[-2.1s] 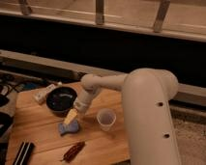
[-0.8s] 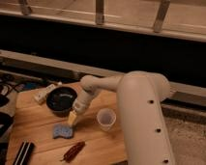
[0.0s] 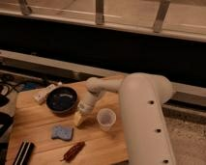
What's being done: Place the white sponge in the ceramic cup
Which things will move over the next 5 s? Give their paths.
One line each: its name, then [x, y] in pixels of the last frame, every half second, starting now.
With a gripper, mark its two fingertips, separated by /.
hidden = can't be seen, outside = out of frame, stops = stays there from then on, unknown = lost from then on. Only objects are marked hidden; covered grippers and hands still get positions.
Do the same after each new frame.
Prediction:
robot's right gripper: [74, 127]/[76, 126] [68, 124]/[77, 118] [70, 125]/[79, 119] [65, 126]/[76, 118] [49, 131]/[62, 122] [50, 131]/[62, 121] [50, 131]/[62, 121] [52, 130]/[62, 122] [47, 128]/[61, 116] [44, 126]/[58, 112] [49, 130]/[62, 120]

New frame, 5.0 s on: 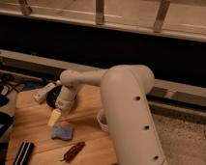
blue sponge: [62, 133] [62, 133] [62, 133] [62, 134] [57, 148] [52, 161] [54, 159] [61, 149] [68, 139] [75, 129] [80, 121]
robot's right gripper: [49, 130]/[62, 120] [49, 135]/[61, 126] [49, 137]/[61, 128] [51, 137]/[59, 131] [55, 135]/[56, 134] [54, 133]/[56, 131] [47, 129]/[59, 119] [57, 124]/[62, 119] [64, 121]/[65, 120] [67, 120]/[68, 119] [72, 121]/[76, 118]

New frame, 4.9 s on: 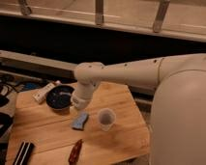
robot's right gripper: [72, 121]/[75, 118] [74, 119]/[87, 110] [77, 115]/[93, 106] [76, 117]/[93, 108] [66, 119]/[82, 110] [66, 121]/[83, 112] [66, 122]/[82, 113] [63, 119]/[84, 115] [64, 121]/[84, 116] [65, 120]/[86, 116] [66, 119]/[87, 114]

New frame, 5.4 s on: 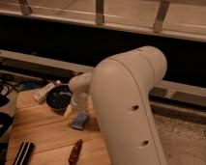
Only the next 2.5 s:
robot's right gripper: [66, 120]/[87, 115] [66, 122]/[86, 118] [69, 123]/[83, 120] [74, 123]/[78, 122] [73, 119]/[77, 119] [73, 116]/[77, 115]

